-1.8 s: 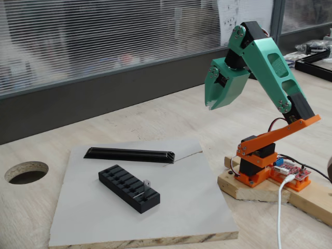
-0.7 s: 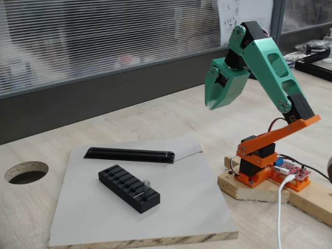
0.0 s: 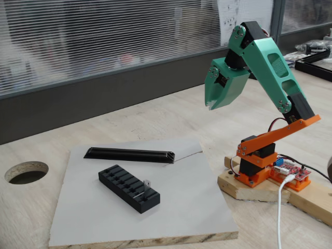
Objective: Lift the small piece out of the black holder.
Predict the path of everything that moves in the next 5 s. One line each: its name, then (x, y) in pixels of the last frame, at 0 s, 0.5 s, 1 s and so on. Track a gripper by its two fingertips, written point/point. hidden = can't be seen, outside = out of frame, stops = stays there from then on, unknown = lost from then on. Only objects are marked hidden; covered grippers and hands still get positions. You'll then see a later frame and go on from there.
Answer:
gripper: (227, 115)/(226, 114) (227, 115)/(226, 114) (227, 115)/(226, 114) (227, 115)/(226, 114) (227, 115)/(226, 114) (226, 115)/(225, 114) (213, 126)/(212, 125) (203, 141)/(202, 140) (180, 147)/(179, 146) (178, 160)/(177, 159) (161, 173)/(160, 172)

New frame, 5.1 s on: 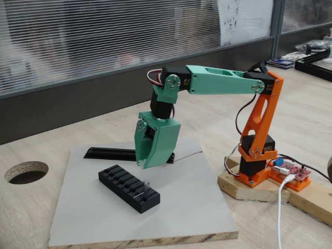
gripper: (156, 175)/(156, 174) (156, 179)/(155, 178) (168, 180)/(161, 171) (169, 182)/(162, 173) (166, 186)/(159, 178) (161, 189)/(154, 180) (163, 191)/(156, 182) (163, 191)/(156, 182) (167, 196)/(160, 188) (168, 196)/(161, 188) (168, 196)/(162, 190)

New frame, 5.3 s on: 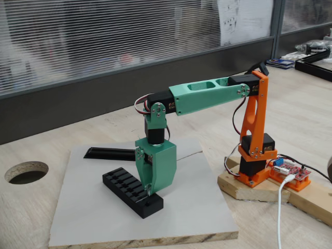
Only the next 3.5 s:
small metal L-bracket: (146, 194) (144, 190) (142, 175) (141, 139) (148, 108) (154, 92) stops
gripper: (167, 195)/(167, 195) (165, 190)/(165, 189) (160, 177)/(160, 176) (156, 146)/(156, 146) (160, 120)/(160, 120) (166, 104)/(166, 104) stops

